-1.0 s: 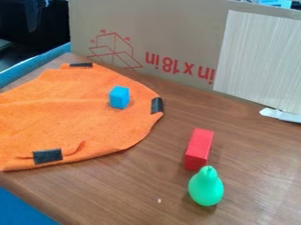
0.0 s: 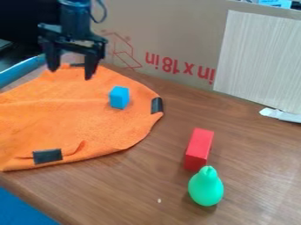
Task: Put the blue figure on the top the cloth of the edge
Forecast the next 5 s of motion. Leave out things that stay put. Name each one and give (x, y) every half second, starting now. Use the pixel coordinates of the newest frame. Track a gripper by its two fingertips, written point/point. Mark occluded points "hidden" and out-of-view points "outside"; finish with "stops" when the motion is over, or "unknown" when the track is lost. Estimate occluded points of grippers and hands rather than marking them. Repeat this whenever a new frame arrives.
blue cube: (119, 97) (119, 97) (119, 97) (119, 97) (119, 97) (119, 97) (119, 97) (119, 98) (118, 100) (151, 104) (183, 108)
orange cloth: (71, 116) (71, 116) (71, 116) (71, 116) (71, 116) (71, 116) (71, 116) (70, 117) (70, 118) (73, 119) (77, 120)
black robot gripper: (53, 71)/(87, 79) (75, 85)/(107, 93) (88, 87)/(118, 95) (92, 88)/(123, 95) (96, 89)/(127, 96) (102, 88)/(134, 94) (101, 91)/(132, 98) (98, 95)/(126, 102) (106, 98)/(124, 103) (139, 102)/(157, 109) (171, 107)/(190, 115)

